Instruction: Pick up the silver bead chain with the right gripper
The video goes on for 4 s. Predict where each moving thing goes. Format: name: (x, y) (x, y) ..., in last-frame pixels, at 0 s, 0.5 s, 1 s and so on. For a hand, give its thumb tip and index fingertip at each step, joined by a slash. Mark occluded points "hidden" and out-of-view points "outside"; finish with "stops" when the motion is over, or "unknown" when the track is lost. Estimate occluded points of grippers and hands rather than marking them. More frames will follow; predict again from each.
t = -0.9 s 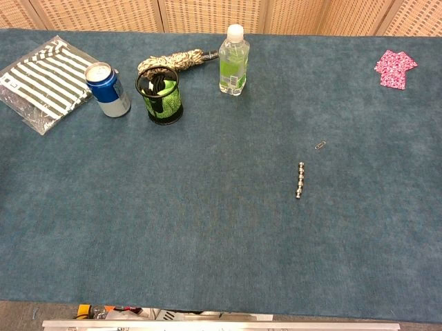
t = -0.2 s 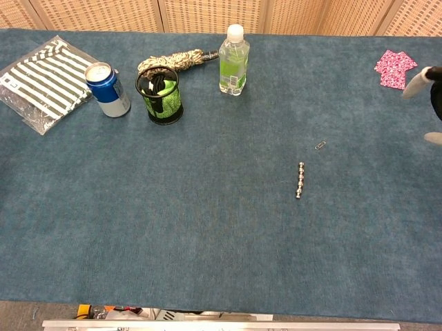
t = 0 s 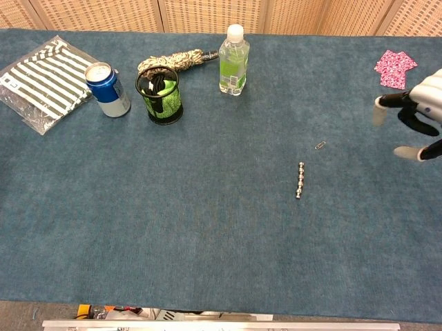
silver bead chain: (300, 180) (300, 180) (300, 180) (300, 180) (301, 180) (303, 181) (303, 177) (312, 161) (330, 143)
right robot hand: (395, 151)/(377, 124) (332, 185)/(316, 170) (315, 191)/(303, 181) (309, 194)/(299, 185) (305, 197)/(295, 189) (303, 196)/(298, 190) (301, 192)/(297, 186) (308, 174)/(304, 167) (324, 157)/(321, 148)

